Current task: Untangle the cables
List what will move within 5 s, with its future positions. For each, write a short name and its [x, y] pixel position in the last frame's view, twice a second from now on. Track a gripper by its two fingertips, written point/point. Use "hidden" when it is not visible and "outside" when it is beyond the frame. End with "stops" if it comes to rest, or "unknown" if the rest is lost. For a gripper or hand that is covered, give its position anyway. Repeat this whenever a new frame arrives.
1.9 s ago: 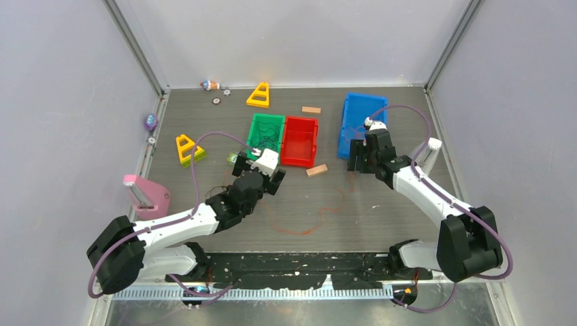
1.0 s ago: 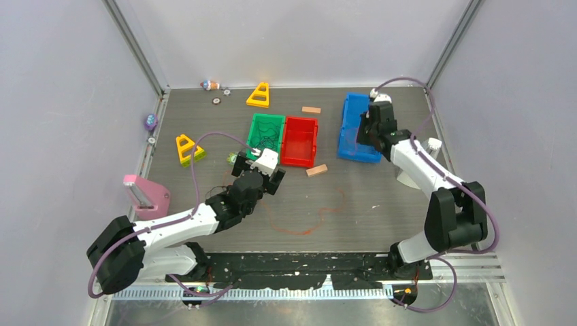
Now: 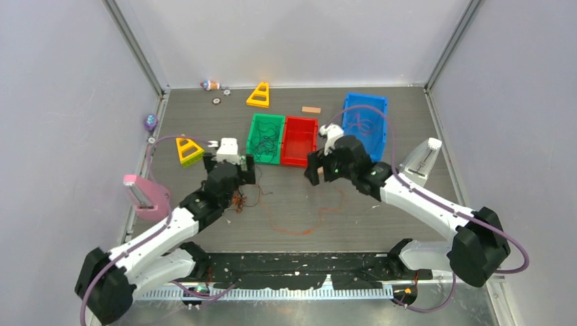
orange cable: [300, 213] [300, 213] [290, 213] [300, 195] [339, 187] [380, 181] [396, 161] [384, 124] [373, 88] [377, 79] [376, 79]
orange cable: [238, 202] [238, 202] [238, 203] [228, 190] [218, 189] [208, 189] [203, 190] stops
black cable: [247, 189] [247, 189] [249, 188] [242, 182] [236, 186] [232, 191] stops
black cable: [235, 201] [231, 204] [231, 206] [229, 192] [222, 192] [215, 195] [211, 197] stops
black cable: [237, 199] [237, 199] [237, 200] [228, 185] [219, 187] [210, 191] [205, 194] stops
robot's left gripper: [223, 163]/[251, 164] [216, 183]/[243, 180] [224, 194]/[243, 192] [221, 182]/[222, 182] [205, 179]/[205, 179] [186, 196]/[194, 187] [188, 189]/[211, 175] [193, 181]/[219, 170] [192, 178]/[218, 168] stops
robot's right gripper: [306, 174]/[326, 164] [262, 211]/[274, 197] [269, 206]/[269, 205] [316, 185]/[316, 185] [383, 158]/[384, 158] [413, 148]/[413, 148] [385, 125]/[385, 125] [386, 65]/[387, 65] [402, 24]/[403, 24] [395, 26]/[396, 26] [403, 16]/[404, 16]

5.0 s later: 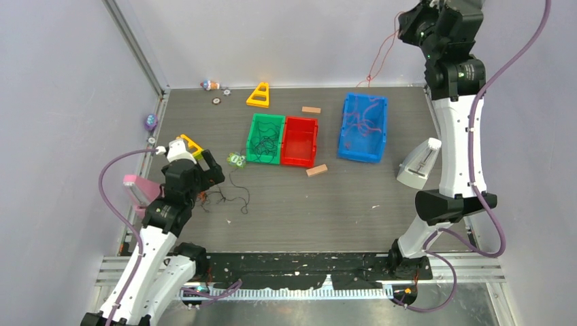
orange cable: [375, 79] [395, 69] [375, 81] [365, 104] [363, 126] [361, 134] [360, 134] [360, 132] hidden [360, 131] [360, 131]
orange cable: [203, 192] [203, 192] [203, 192] [203, 192] [203, 192] [203, 192] [203, 192] [203, 192] [207, 188] [230, 185] [236, 185]
black cable: [229, 194] [229, 194] [229, 194] [229, 194] [229, 194] [229, 194] [229, 194] [229, 194] [232, 194] [253, 197] [256, 199]
black cable: [211, 198] [211, 198] [211, 198] [211, 198] [211, 198] [211, 198] [211, 198] [209, 197] [212, 197] [236, 201] [242, 203]
black cable: [205, 195] [205, 195] [205, 195] [205, 195] [205, 195] [205, 195] [204, 195] [203, 195] [206, 195] [232, 193] [239, 193]
robot's left gripper: [193, 176]/[219, 166] [194, 175]/[220, 165] [194, 174]/[220, 165] [194, 174]/[220, 165] [194, 174]/[221, 165] [194, 175]/[221, 166] [186, 186]/[212, 174] [176, 196]/[198, 178] [199, 206]/[208, 196] [238, 199]/[238, 199] [235, 201]/[236, 201]
robot's right gripper: [402, 16]/[403, 17] outside [393, 27]/[394, 27] [379, 57]/[380, 57] [375, 97]/[376, 98] [367, 122]/[368, 122] [351, 132]/[367, 132] [352, 103]/[377, 106] [310, 146]/[333, 140] [290, 183]/[308, 172] [273, 198]/[289, 182]

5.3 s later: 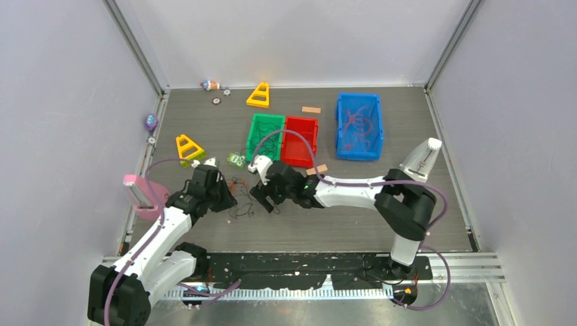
orange cable: [235, 186] [231, 187] [226, 189] [262, 187] [330, 187] [368, 189] [314, 196] [328, 201] [326, 200] [325, 194] [323, 190]
black cable: [253, 200] [262, 192] [271, 182] [307, 149] [348, 135] [365, 132] [323, 135] [328, 135] [327, 134] [353, 106] [396, 76]
black cable: [241, 204] [232, 201] [223, 199] [242, 190] [319, 182] [369, 180] [312, 191] [319, 199] [317, 198] [319, 193] [318, 190]
black cable: [238, 193] [232, 190] [225, 188] [260, 189] [331, 186] [370, 186] [313, 197] [328, 200] [325, 200] [324, 195] [323, 195]
robot's left gripper: [235, 202]/[235, 201] [228, 199]/[229, 199] [211, 200]/[214, 198] [204, 207]/[206, 205] [196, 210]/[197, 208] [240, 185]/[261, 188] [279, 162]/[299, 179] [302, 157]/[317, 181] [323, 161]/[334, 185] [327, 178]/[333, 187] [324, 192]/[325, 193]
robot's right gripper: [262, 201]/[276, 183] [270, 197]/[270, 196] [319, 174]/[320, 174] [355, 135]/[356, 135] [412, 109]/[413, 110] [365, 110]/[366, 110] [348, 116]/[348, 116] [349, 114]/[350, 113] [346, 114]/[347, 113] [367, 99]/[368, 98] [440, 58]/[441, 57]

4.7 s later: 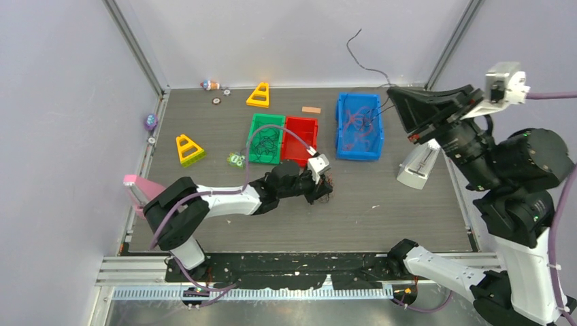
black cable: [371, 86] [415, 69] [335, 87] [313, 99] [302, 122] [300, 142] [298, 149] stops
robot's left gripper: [332, 188]/[332, 189] [307, 195]/[308, 195] [272, 172]/[272, 172] [256, 171]/[258, 172] [255, 171]/[257, 172] [256, 172]/[258, 172] [261, 169]/[263, 169] [275, 171]/[284, 176] [293, 178]/[302, 187] [294, 181]/[303, 190] [296, 182]/[305, 191]
robot's right gripper: [387, 86]/[388, 85] [442, 56]/[443, 56] [357, 86]/[358, 86] [329, 94]/[330, 94] [314, 111]/[314, 111] [309, 130]/[310, 130] [296, 142]/[297, 142] [302, 138]/[317, 132] [322, 179]/[338, 173] [323, 190]/[326, 189] [326, 188]/[327, 188]

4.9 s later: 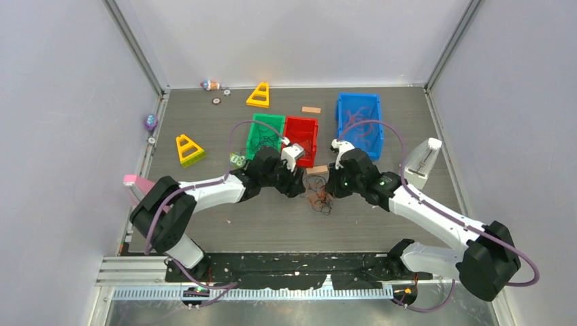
orange cable: [318, 194] [322, 194] [327, 192] [357, 178] [359, 183] [361, 189] [349, 191] [335, 192] stops
black cable: [316, 190] [317, 192] [315, 194] [304, 180] [274, 190] [244, 201] [266, 157] [291, 110] [300, 105] [299, 110] [299, 127]
black cable: [322, 200] [325, 199] [329, 197] [355, 179] [363, 188] [370, 196] [357, 196] [343, 196] stops
robot's left gripper: [296, 181]/[305, 189] [295, 184]/[305, 192] [305, 190]/[306, 191] [260, 174]/[261, 174] [209, 170]/[210, 170] [235, 167]/[236, 167] [267, 137]/[267, 137] [283, 102]/[284, 102] [287, 99]/[287, 99] [285, 77]/[285, 77] [285, 115]/[286, 115]
robot's right gripper: [326, 189]/[327, 189] [327, 186]/[327, 185] [334, 181]/[335, 181] [383, 172]/[384, 173] [414, 180]/[414, 180] [377, 179]/[377, 179] [345, 183]/[346, 183] [341, 180]/[342, 180] stops

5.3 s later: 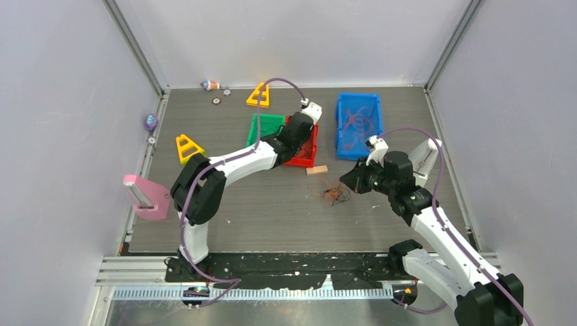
orange cable: [332, 193] [332, 193] [318, 199] [301, 206] [297, 206] [297, 207] [297, 207] [282, 194] [256, 184] [232, 185] [206, 191]
black cable: [339, 195] [339, 195] [325, 200] [308, 205] [304, 206] [304, 206] [305, 205] [324, 191] [358, 177] [391, 172] [376, 170]
robot's left gripper: [294, 132]/[294, 132] [298, 141]/[298, 141] [289, 136]/[304, 143] [281, 163]/[295, 171] [273, 179]/[288, 186] [278, 186]/[291, 191] [294, 193]/[301, 195] [272, 180]/[273, 180] [223, 171]/[224, 171] [196, 175]/[197, 175] [190, 178]/[190, 177]
robot's right gripper: [341, 179]/[342, 179] [342, 178]/[342, 178] [337, 183]/[338, 183] [302, 186]/[317, 179] [313, 195]/[331, 192] [309, 199]/[313, 198] [307, 197]/[308, 197] [326, 185]/[326, 185] [371, 178]/[372, 178] [399, 166]/[400, 167] [399, 162]/[400, 163]

